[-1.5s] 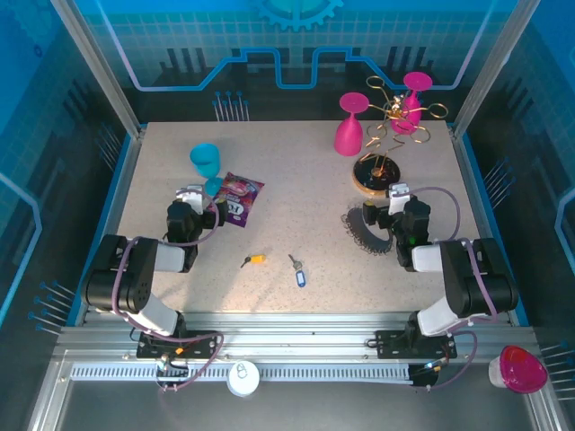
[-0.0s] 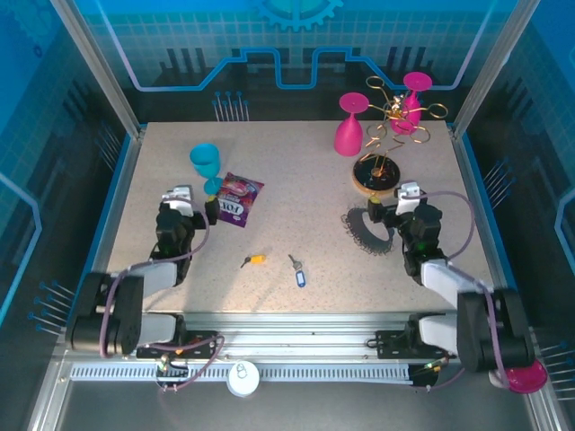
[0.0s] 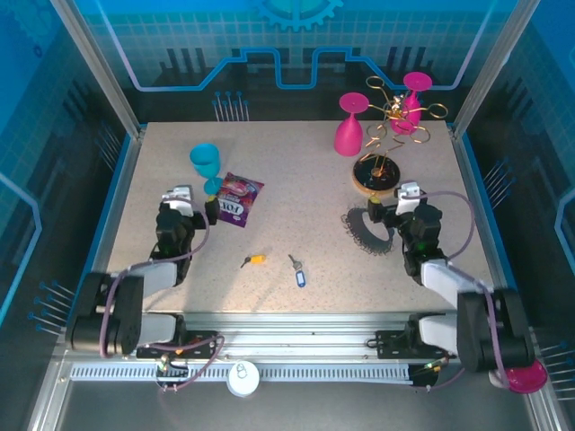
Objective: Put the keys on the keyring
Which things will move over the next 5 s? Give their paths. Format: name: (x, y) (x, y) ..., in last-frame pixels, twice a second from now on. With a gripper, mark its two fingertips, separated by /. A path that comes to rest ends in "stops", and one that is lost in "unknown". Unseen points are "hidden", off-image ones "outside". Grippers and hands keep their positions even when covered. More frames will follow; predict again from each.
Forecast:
metal keyring plate with rings: (368, 231) (368, 231) (368, 231) (368, 231) (368, 231) (368, 229) (366, 227) (364, 224) (343, 231) (319, 239) (321, 254)
robot's left gripper: (179, 197)/(211, 196) (173, 195)/(202, 185) (249, 210)/(277, 209) (275, 216)/(302, 216) (275, 215)/(302, 215) (275, 215)/(302, 215) (276, 214)/(302, 214) (275, 213)/(302, 213) (278, 203)/(301, 211) (297, 217)/(304, 228) (308, 230)/(309, 239)
robot's right gripper: (375, 196)/(406, 191) (384, 210)/(410, 219) (389, 237)/(402, 246) (391, 240)/(403, 243) (387, 244)/(394, 245) (391, 245)/(398, 246) (389, 249)/(395, 249) (390, 243)/(391, 243) (369, 216)/(370, 216) (336, 224)/(336, 223) (319, 234)/(319, 234)

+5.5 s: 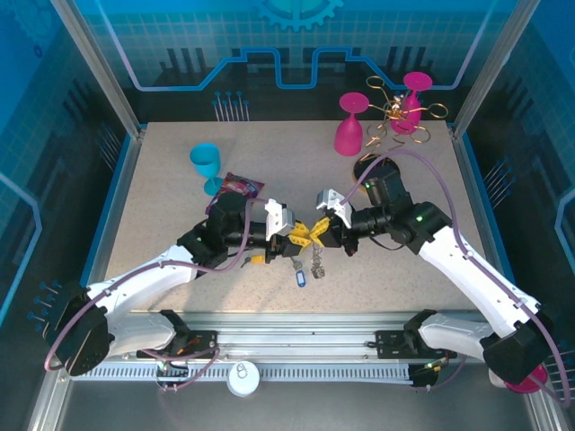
metal keyring plate with rings: (317, 257) (314, 255) (301, 249) (304, 253) (308, 257) (308, 253) (304, 252) (303, 257) stops
robot's left gripper: (311, 236)/(312, 243) (310, 239)/(310, 239) (304, 236)/(304, 236) (303, 241)/(303, 242) stops
robot's right gripper: (312, 236)/(312, 235) (312, 240)/(313, 232) (322, 238)/(323, 230) (314, 243)/(315, 236) (314, 246)/(315, 238) (312, 241)/(313, 235) (311, 241)/(312, 235) (312, 247)/(313, 239) (317, 248)/(317, 241) (314, 248)/(315, 242) (312, 247)/(312, 241)

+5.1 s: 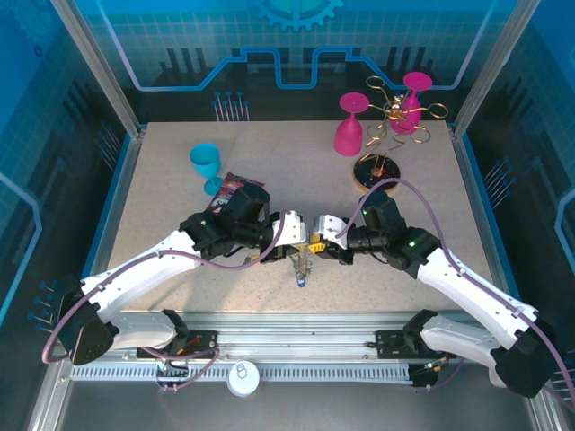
metal keyring plate with rings: (303, 257) (302, 258) (302, 259) (302, 260) (301, 260) (300, 258) (297, 255) (292, 254) (293, 261) stops
robot's left gripper: (304, 245)/(304, 246) (304, 245)/(304, 245) (290, 243)/(291, 253) (299, 240)/(301, 249) (301, 243)/(302, 249) (301, 246)/(302, 246) (293, 241)/(293, 242) (283, 246)/(283, 247) (287, 251)/(287, 251) stops
robot's right gripper: (311, 247)/(311, 241) (309, 245)/(309, 244) (310, 244)/(311, 243) (308, 246)/(308, 245) (307, 245)/(307, 245) (305, 243)/(305, 243) (319, 238)/(321, 229) (313, 244)/(314, 237) (300, 248)/(301, 242) (298, 253)/(299, 246) (297, 256)/(297, 250)

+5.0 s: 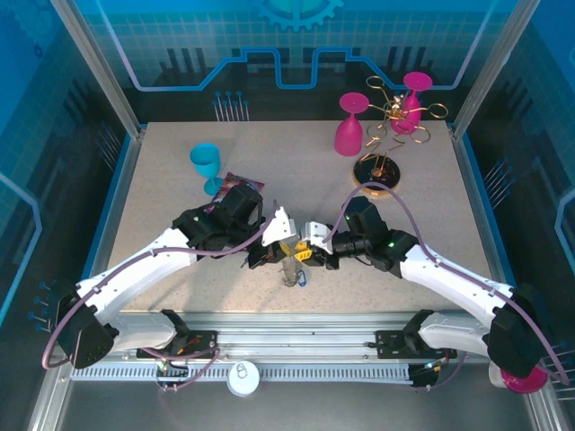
metal keyring plate with rings: (290, 264) (289, 264) (287, 264) (288, 265) (291, 267) (279, 256) (273, 257) stops
robot's left gripper: (288, 254)/(288, 254) (288, 255)/(288, 255) (277, 254)/(279, 264) (285, 255)/(286, 260) (287, 257)/(287, 257) (276, 245)/(276, 246) (267, 246)/(267, 246) stops
robot's right gripper: (297, 256)/(297, 250) (295, 255)/(295, 255) (293, 257)/(293, 256) (291, 256)/(291, 256) (292, 256)/(291, 252) (312, 242)/(316, 234) (300, 260)/(308, 257) (298, 279)/(307, 275) (303, 281)/(304, 281) (316, 269)/(320, 269) (298, 282)/(311, 277)

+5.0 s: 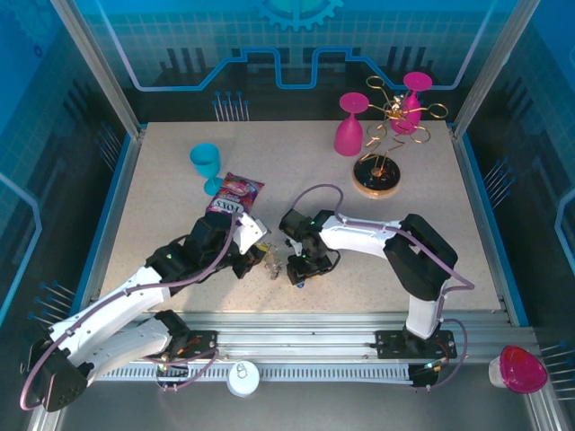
key with blue tag: (297, 273) (296, 273) (297, 274) (305, 275) (311, 270) (308, 275) (307, 276) (307, 274) (306, 273) (307, 271) (309, 261)
robot's right gripper: (297, 282)/(310, 277) (291, 275)/(299, 272) (295, 270)/(296, 270) (304, 270)/(305, 270) (312, 261)/(313, 261) (307, 271)/(308, 270) (306, 264)/(307, 264) (304, 263)/(306, 263) (304, 264)/(307, 263) (303, 264)/(305, 263) (308, 259)/(308, 258)

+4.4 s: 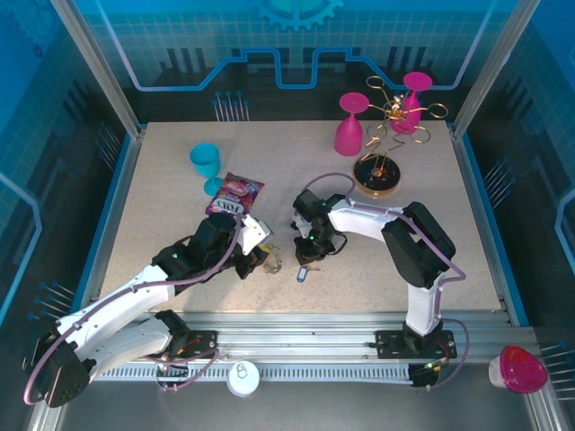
metal keyring plate with rings: (271, 259) (276, 259) (281, 259) (292, 260) (302, 263) (303, 265) (304, 264) stops
key with blue tag: (306, 273) (309, 263) (311, 253) (311, 254) (312, 262) (311, 264) (310, 265) (311, 262) stops
robot's left gripper: (269, 251)/(269, 251) (269, 251)/(269, 251) (281, 249)/(281, 249) (292, 251)/(292, 251) (301, 257)/(301, 257) (305, 263)/(305, 263) (306, 263)/(306, 263) (305, 262)/(305, 262) (304, 260)/(304, 260) stops
robot's right gripper: (303, 264)/(305, 263) (306, 261)/(306, 261) (312, 248)/(312, 248) (314, 243)/(314, 243) (312, 254)/(312, 253) (311, 259)/(312, 258) (309, 259)/(309, 258) (309, 255)/(309, 254) (307, 253)/(308, 252) (307, 251)/(307, 251) (307, 248)/(307, 247)

